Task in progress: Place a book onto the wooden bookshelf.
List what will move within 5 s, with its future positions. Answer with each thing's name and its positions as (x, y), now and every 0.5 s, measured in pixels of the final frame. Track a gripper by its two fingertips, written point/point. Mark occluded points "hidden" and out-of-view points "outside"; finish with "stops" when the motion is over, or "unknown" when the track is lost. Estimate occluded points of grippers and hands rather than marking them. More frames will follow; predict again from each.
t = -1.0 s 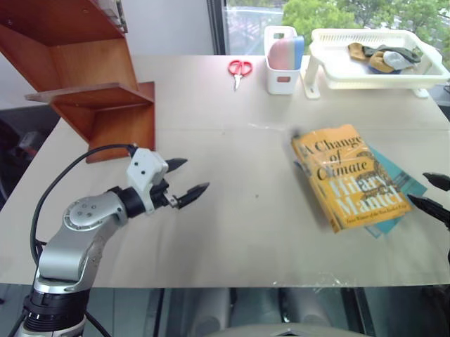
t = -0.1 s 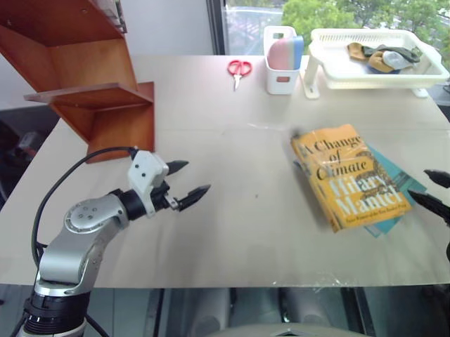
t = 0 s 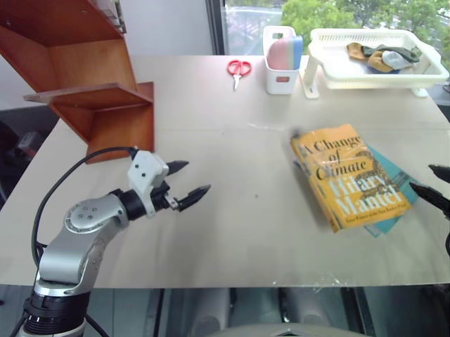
orange paperback book: (348, 176) (348, 176) (307, 167) (269, 167) (273, 168) (274, 168) (274, 169) (278, 119) (221, 18) (127, 30) (95, 57)
teal book: (359, 182) (359, 182) (319, 177) (290, 174) (295, 174) stops
left gripper: (189, 162)/(211, 185) (205, 144)/(216, 183) (205, 147)/(214, 186) (201, 150)/(212, 188) (221, 159)/(231, 171) (239, 166)/(246, 162) (248, 163)/(254, 159) (247, 124)/(250, 117) (195, 6)/(204, 16) (122, 14)/(125, 26) (96, 38)/(99, 53)
right gripper: (428, 166)/(409, 183) (416, 166)/(397, 166) (366, 175)/(345, 177) (328, 180)/(313, 190) (361, 176)/(353, 201) (374, 179)/(371, 217) (375, 178)/(371, 220) (388, 148)/(384, 181) (361, 110)/(364, 136) (358, 97)/(367, 123) (360, 90)/(375, 118)

